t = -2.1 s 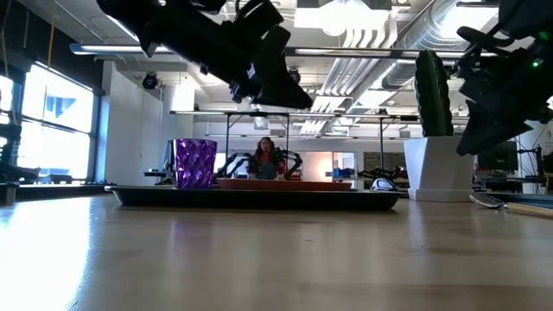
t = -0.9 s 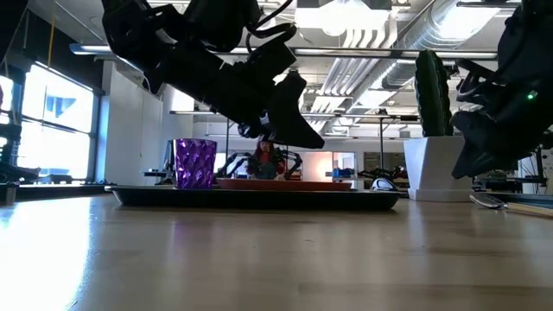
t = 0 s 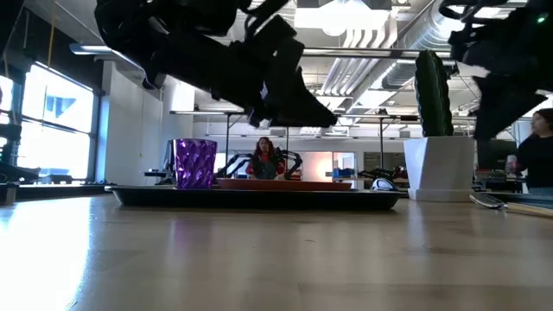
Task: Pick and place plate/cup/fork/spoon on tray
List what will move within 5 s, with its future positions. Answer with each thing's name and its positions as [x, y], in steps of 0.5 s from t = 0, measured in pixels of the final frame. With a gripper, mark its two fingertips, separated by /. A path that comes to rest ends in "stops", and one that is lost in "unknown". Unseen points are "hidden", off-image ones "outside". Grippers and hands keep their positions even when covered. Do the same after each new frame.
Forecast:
spoon with wooden handle: [512, 206] [512, 206] [512, 206] [511, 206] [511, 206] [507, 207] [498, 207] [481, 208] [464, 209] [455, 209] [455, 209]
robot's left gripper: [331, 123]/[337, 121] [330, 80]/[335, 77] [320, 110]/[325, 108] [318, 103]/[323, 101] [282, 73]/[286, 74] [274, 95]/[279, 96] [256, 88]/[261, 88] stops
robot's right gripper: [481, 140]/[487, 140] [535, 161]/[543, 159] [523, 162]/[534, 160] [491, 175]/[503, 173] [503, 207]/[516, 205] [499, 208]/[511, 206] [495, 206]/[507, 205] [461, 204]/[473, 206] [453, 201]/[463, 203] [443, 197]/[451, 200] [445, 197]/[453, 200]

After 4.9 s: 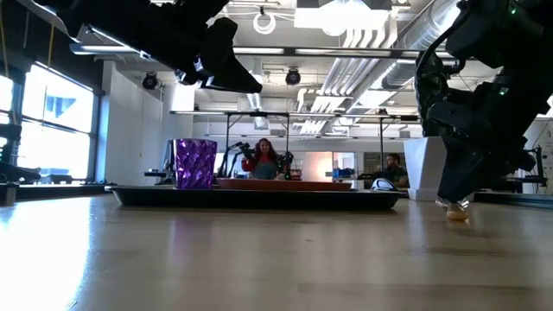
spoon with wooden handle: [455, 209] [455, 209] [455, 209] [455, 209] [455, 209] [455, 209] [455, 209] [455, 209] [452, 204] [445, 201] [433, 203]
robot's left gripper: [256, 88]/[261, 88] [256, 88]/[261, 87] [256, 88]/[261, 88] [266, 95]/[270, 93] [267, 95]/[271, 93] [269, 95]/[273, 93] [272, 94]/[274, 92] [272, 94]/[275, 91] [270, 98]/[272, 96] [260, 111]/[263, 110] [257, 116]/[260, 115]
robot's right gripper: [443, 197]/[451, 200] [450, 199]/[458, 203] [446, 196]/[454, 201] [418, 179]/[425, 182] [407, 169]/[413, 171] [421, 157]/[425, 157] [432, 159]/[438, 156] [441, 162]/[448, 159] [444, 176]/[463, 170] [444, 212]/[459, 201] [443, 174]/[460, 172]

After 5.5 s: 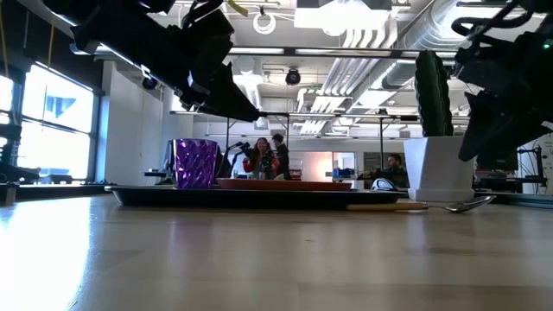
spoon with wooden handle: [421, 206] [414, 206] [407, 206] [402, 206] [395, 206] [398, 205] [416, 162] [393, 143] [389, 136] [385, 130] [388, 130]
robot's left gripper: [255, 117]/[259, 116] [256, 118]/[260, 117] [254, 120]/[258, 119] [254, 120]/[258, 119] [254, 120]/[258, 119] [254, 120]/[258, 119] [290, 71]/[291, 64] [333, 110]/[339, 99] [383, 103]/[393, 88] [389, 107]/[392, 101] [391, 104]/[391, 103]
robot's right gripper: [463, 159]/[480, 163] [458, 174]/[484, 181] [462, 200]/[495, 209] [449, 193]/[470, 199] [446, 199]/[456, 200] [449, 190]/[450, 190] [409, 87]/[409, 87] [383, 59]/[383, 59] [379, 53]/[379, 53] [376, 49]/[376, 49] [375, 44]/[375, 44]

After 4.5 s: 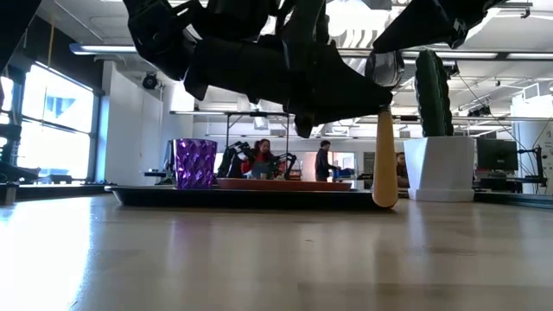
spoon with wooden handle: [385, 130] [388, 130] [385, 132] [359, 166] [333, 201] [328, 208] [328, 208] [326, 208] [320, 209] [296, 150] [220, 134]
robot's left gripper: [389, 107]/[392, 101] [391, 104]/[391, 103] [388, 110]/[388, 110] [372, 137]/[372, 137] [356, 162]/[356, 162] [350, 175]/[351, 174] [346, 197]/[352, 199] [345, 215]/[349, 219] [333, 238]/[333, 239] [333, 149]/[334, 149] [251, 131]/[252, 131]
robot's right gripper: [376, 49]/[376, 49] [375, 44]/[375, 44] [375, 46]/[375, 46] [376, 61]/[376, 61] [390, 54]/[390, 54] [421, 77]/[421, 77] [421, 77]/[421, 77] [420, 77]/[420, 77] [423, 80]/[423, 80] [426, 82]/[426, 82] [438, 75]/[438, 75]

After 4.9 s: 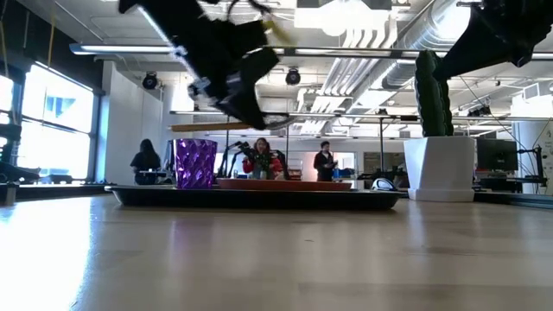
spoon with wooden handle: [235, 125] [162, 171] hidden hidden hidden hidden hidden hidden hidden hidden hidden
robot's left gripper: [266, 126]/[268, 126] [188, 169]/[190, 169] [178, 181]/[180, 181] [180, 180]/[182, 180] [178, 195]/[182, 194] [183, 196]/[188, 195] [196, 175]/[200, 174] [262, 80]/[264, 78] [264, 73]/[267, 70] stops
robot's right gripper: [435, 77]/[435, 77] [437, 73]/[437, 73] [436, 72]/[436, 72] [437, 73]/[437, 73] [439, 75]/[439, 75] [437, 75]/[437, 75] [440, 78]/[442, 81] outside outside outside outside

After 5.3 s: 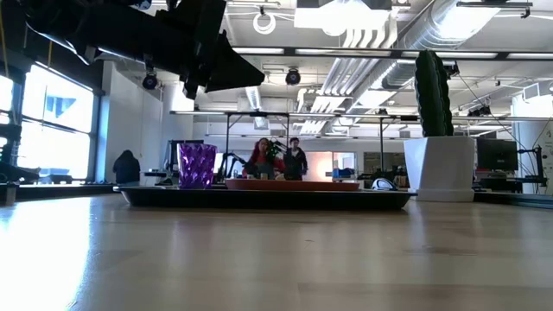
robot's left gripper: [262, 80]/[264, 78] [261, 80]/[263, 78] [263, 93]/[268, 88] [264, 92]/[269, 87] [264, 93]/[269, 88] [263, 97]/[268, 93] stops

